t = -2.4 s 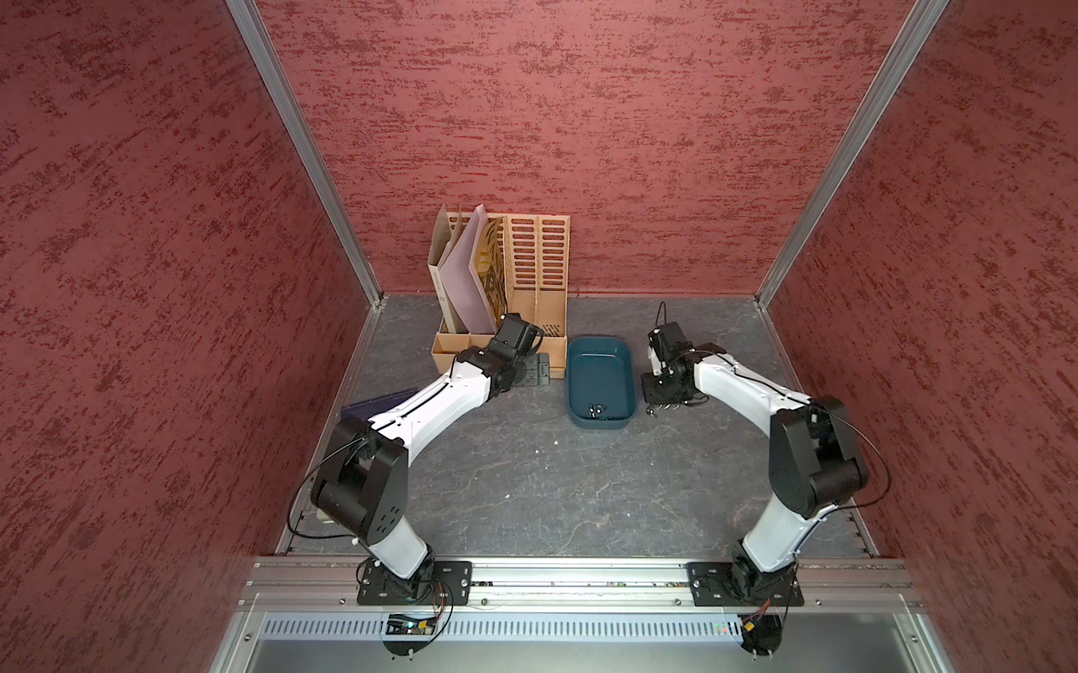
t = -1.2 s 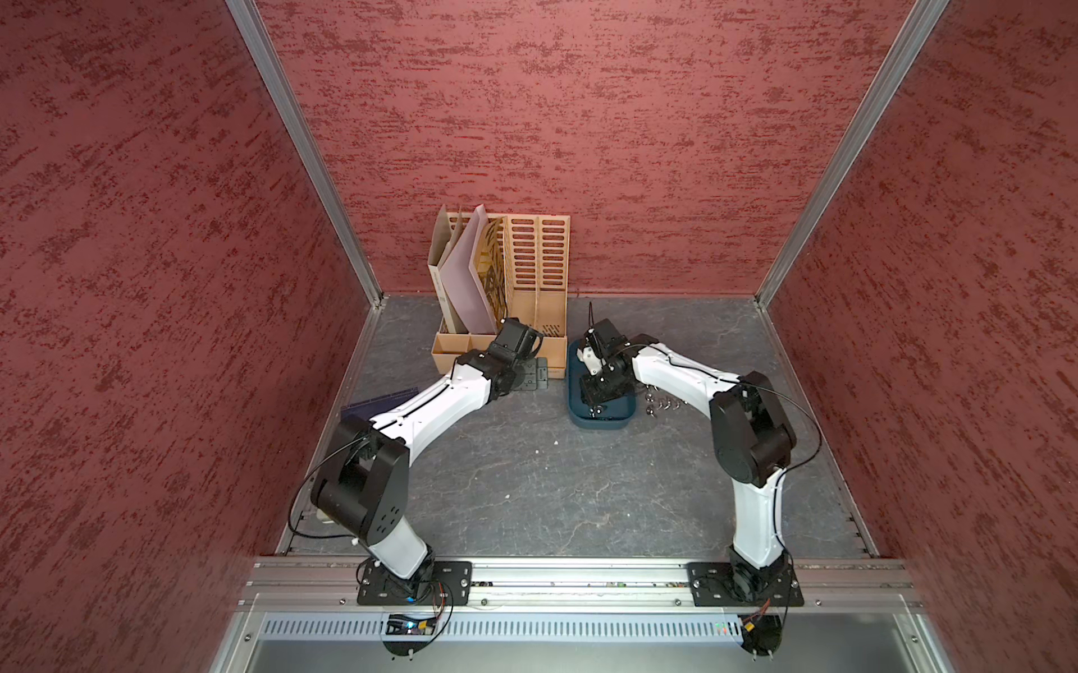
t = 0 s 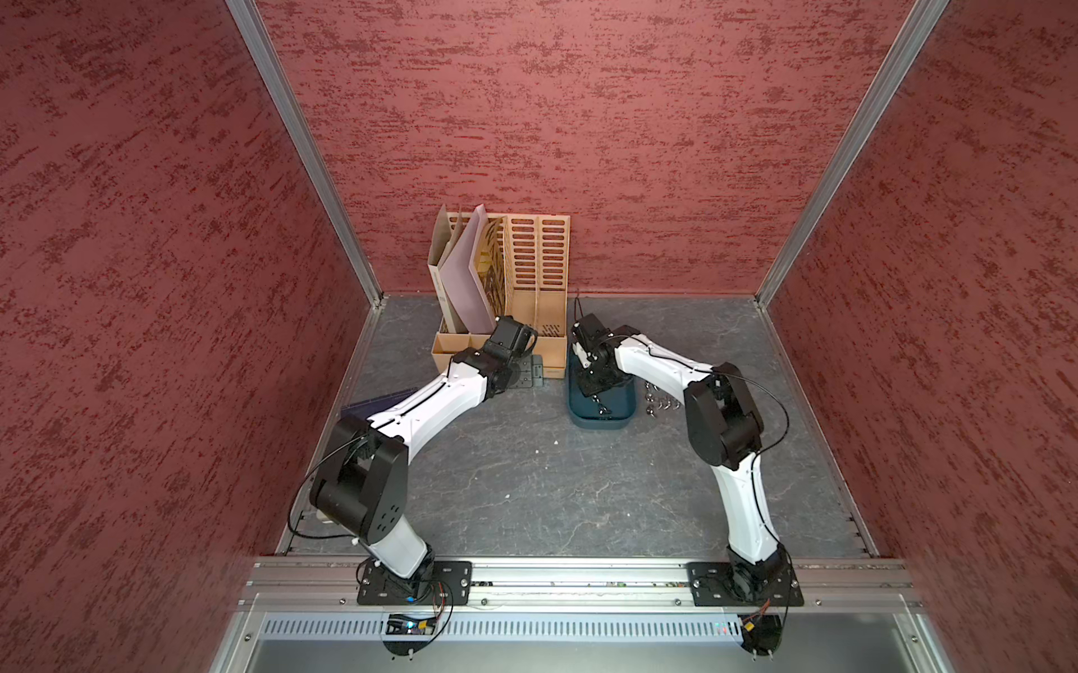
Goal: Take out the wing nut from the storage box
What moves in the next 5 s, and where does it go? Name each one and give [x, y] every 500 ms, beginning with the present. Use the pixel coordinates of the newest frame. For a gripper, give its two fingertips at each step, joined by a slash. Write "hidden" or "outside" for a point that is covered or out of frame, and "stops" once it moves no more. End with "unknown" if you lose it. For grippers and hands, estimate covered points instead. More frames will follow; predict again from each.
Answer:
teal storage box: [601, 380] [601, 380] [601, 380] [601, 380] [601, 380] [601, 380] [601, 380] [601, 381] [601, 391] [599, 412] [593, 424]
metal wing nut: [596, 399] [608, 387] [637, 389] [663, 409] [662, 418] stops
metal wing nut: [601, 409] [601, 409] [601, 409] [601, 409] [601, 409] [601, 409] [601, 409] [602, 409] [604, 420] [606, 441] [604, 452]
metal wing nut: [606, 412] [606, 412] [606, 412] [606, 412] [606, 412] [606, 412] [606, 412] [607, 413] [610, 424] [613, 447] [611, 457]
robot's left gripper: [495, 371]/[535, 371] [502, 370]/[541, 372] [504, 371]/[544, 373] [507, 368]/[547, 370] [507, 367]/[546, 370] [505, 367]/[545, 370] [507, 367]/[546, 370] [506, 369]/[546, 373] [504, 371]/[544, 374] [516, 377]/[556, 381] [514, 385]/[552, 395]
robot's right gripper: [591, 389]/[593, 388] [595, 377]/[597, 377] [644, 372]/[646, 372] [664, 400]/[666, 400] [659, 407]/[661, 407] [656, 407]/[664, 406] [641, 376]/[654, 376] [626, 380]/[636, 380] [634, 388]/[637, 388] [630, 410]/[632, 410] [614, 409]/[617, 407]

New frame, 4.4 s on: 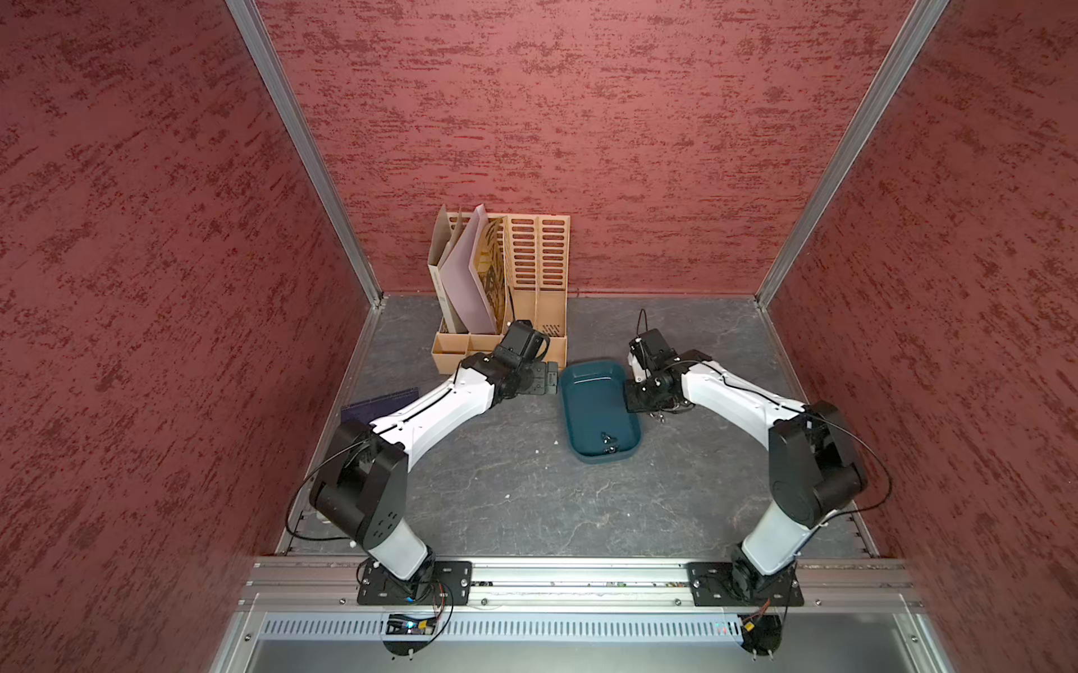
teal storage box: [600, 409] [596, 422] [581, 432] [580, 433] [591, 426] [577, 428] [574, 424] [577, 411] [574, 426] stops
robot's left gripper: [513, 374]/[552, 378] [516, 384]/[555, 393] [523, 386]/[557, 401] [525, 395]/[550, 404] [543, 406]/[547, 407] [533, 419]/[536, 419] [520, 420]/[523, 420] [523, 410]/[526, 409] [520, 433]/[526, 432] [501, 432]/[519, 427] [503, 399]/[523, 400]
robot's right gripper: [631, 405]/[634, 405] [620, 411]/[622, 410] [602, 411]/[603, 409] [593, 411]/[598, 404] [599, 390]/[610, 379] [611, 396]/[625, 387] [609, 398]/[623, 389] [608, 407]/[622, 398] [618, 408]/[634, 402] [618, 411]/[627, 407] [614, 405]/[617, 404]

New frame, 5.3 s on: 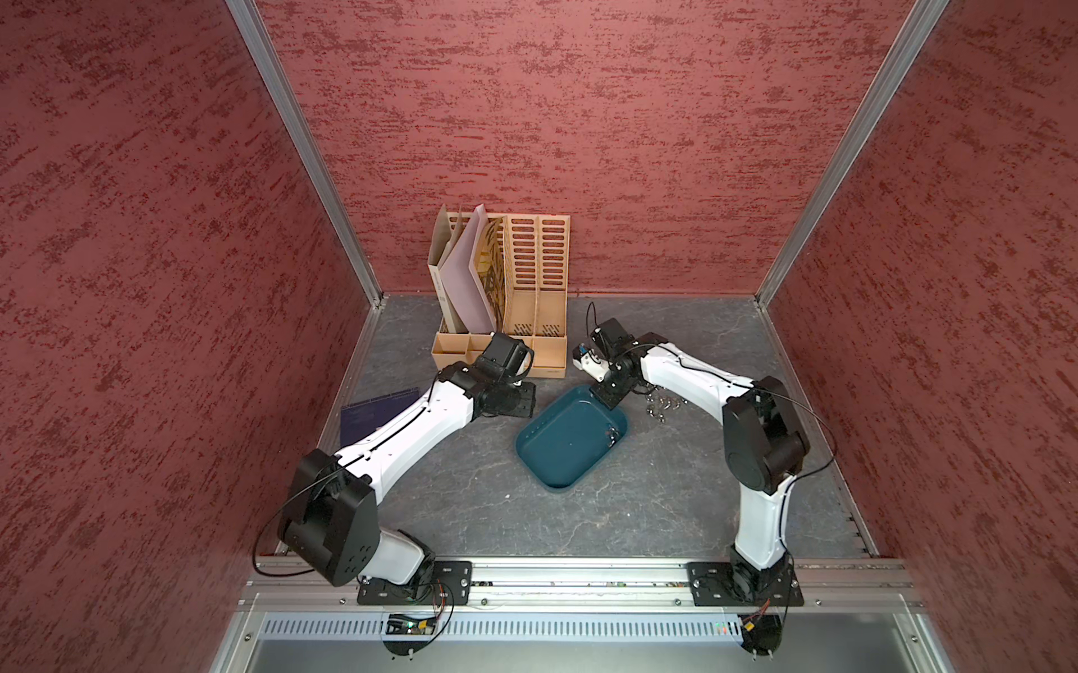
robot's left gripper: [514, 400]/[534, 404] [516, 400]/[536, 404] [513, 402]/[533, 405] [512, 401]/[533, 405] [508, 400]/[529, 402] [501, 397]/[522, 398] [501, 396]/[521, 397] [498, 397]/[519, 398] stops
robot's right gripper: [602, 399]/[604, 397] [596, 397]/[597, 395] [585, 400]/[586, 398] [569, 403]/[569, 392] [574, 376]/[580, 358] [591, 401]/[604, 388] [585, 428]/[598, 417] [585, 423]/[596, 413] [584, 418]/[593, 410] [590, 420]/[598, 412] [592, 425]/[599, 417]

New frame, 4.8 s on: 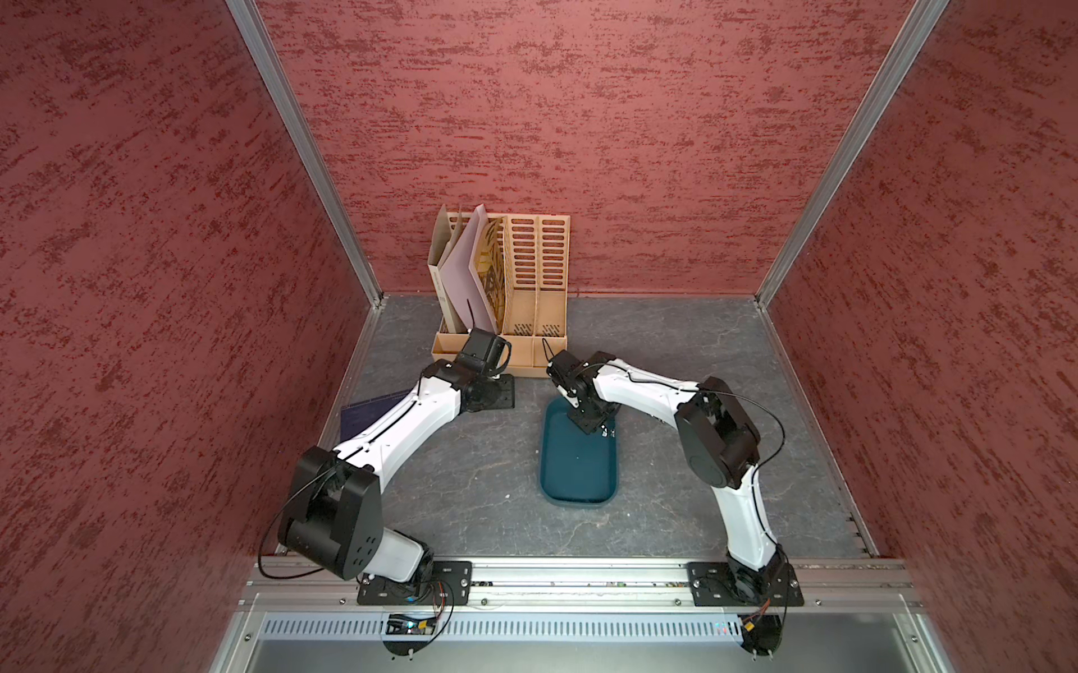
metal wing nut: [596, 429] [596, 429] [593, 428] [601, 416] [625, 412] [648, 414] stops
robot's right gripper: [592, 425]/[600, 417] [592, 422]/[596, 419] [592, 421]/[593, 420] [590, 404]/[592, 403] [618, 398]/[619, 398] [653, 404]/[655, 404] [658, 408]/[660, 408] [655, 409]/[656, 408] [654, 410]/[656, 410] [653, 407]/[661, 406] [597, 396]/[606, 390]

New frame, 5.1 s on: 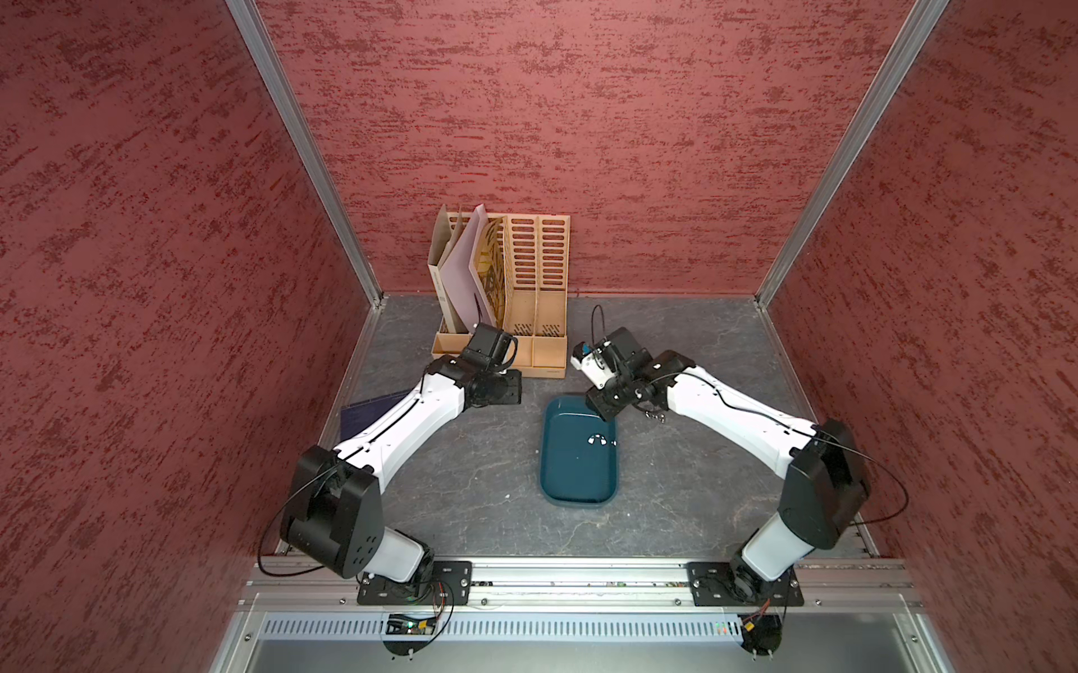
metal wing nut: [600, 441] [600, 441] [600, 441] [599, 441] [598, 439] [639, 407] [666, 411] [669, 415] stops
robot's right gripper: [589, 405]/[598, 397] [588, 439]/[595, 428] [592, 440]/[599, 429] [597, 443]/[603, 433] [598, 438]/[601, 434] [624, 391]/[627, 389] [669, 404]/[673, 403] [675, 409]/[679, 408] [674, 413]/[678, 413] stops

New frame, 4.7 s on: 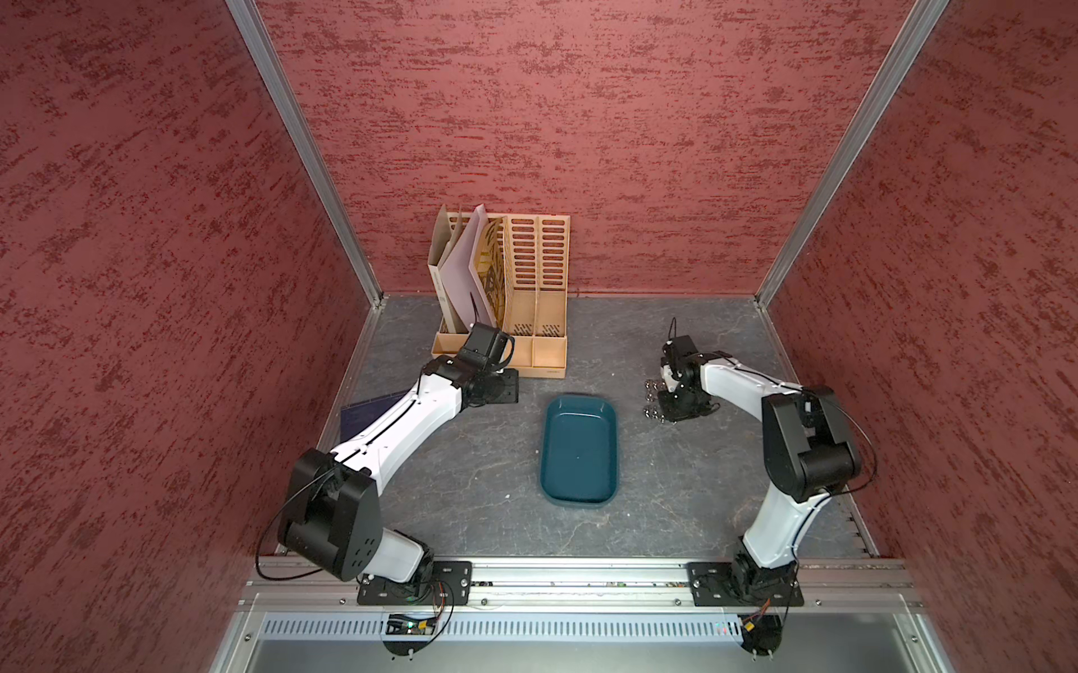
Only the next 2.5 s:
robot's left gripper: [496, 388]/[517, 389] [496, 388]/[517, 389] [475, 379]/[506, 378] [410, 372]/[453, 362] [398, 388]/[438, 379] [425, 378]/[464, 379]
robot's right gripper: [672, 417]/[679, 415] [670, 411]/[684, 408] [669, 368]/[712, 364] [687, 379]/[729, 381] [691, 377]/[731, 380] [683, 378]/[722, 379]

